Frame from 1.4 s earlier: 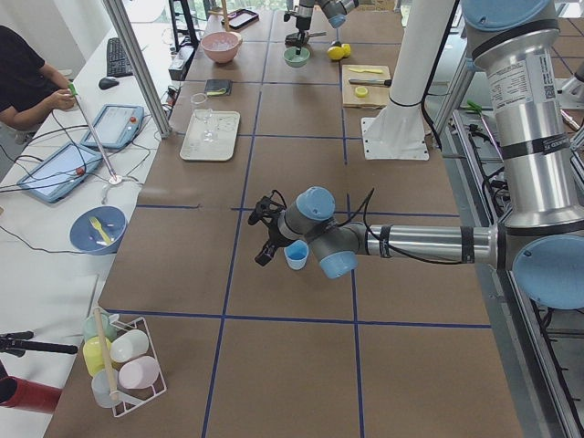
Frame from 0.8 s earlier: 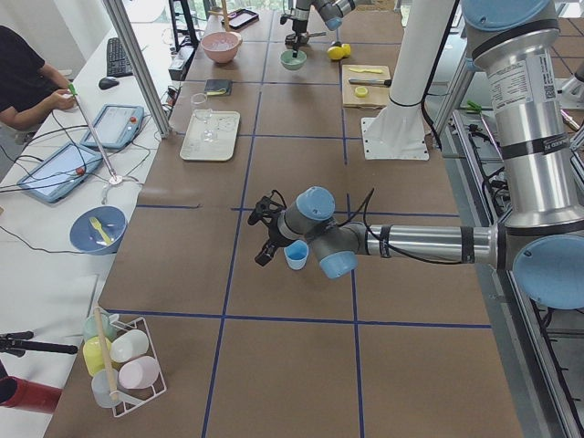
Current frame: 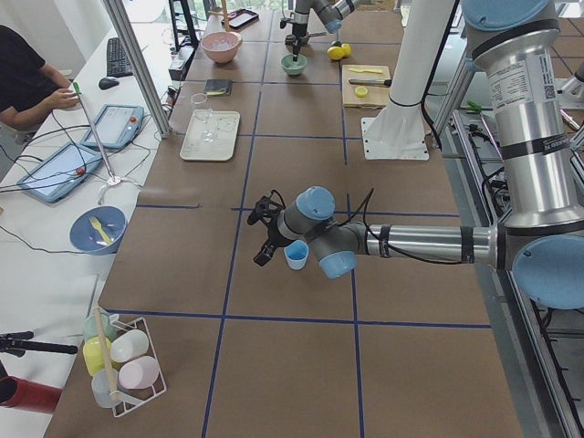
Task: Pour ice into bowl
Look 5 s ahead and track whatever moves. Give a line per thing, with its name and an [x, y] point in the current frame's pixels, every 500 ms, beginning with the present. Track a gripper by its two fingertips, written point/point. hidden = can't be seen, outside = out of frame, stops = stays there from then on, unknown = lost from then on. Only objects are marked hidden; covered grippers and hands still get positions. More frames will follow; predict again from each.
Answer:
robot's left gripper: [257, 260]/[270, 238] [257, 260]/[270, 238] [257, 261]/[271, 239] [263, 268]/[276, 243] [246, 289]/[261, 263] [228, 292]/[241, 262] [242, 297]/[252, 266] [242, 307]/[253, 277] [250, 312]/[259, 281] [260, 322]/[270, 290] [267, 333]/[278, 300]
robot's right gripper: [295, 63]/[296, 63] [295, 63]/[297, 59] [293, 48]/[296, 45] [291, 34]/[293, 30] [292, 19]/[292, 13] [292, 15]/[291, 8] [289, 15]/[287, 7] [291, 13]/[289, 6] stops

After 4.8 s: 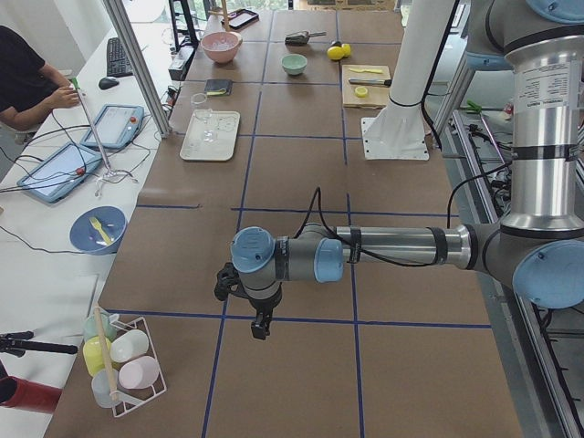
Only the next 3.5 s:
robot's left gripper: [266, 332]/[276, 300] [266, 331]/[277, 298] [266, 322]/[273, 289] [261, 319]/[267, 286] stops

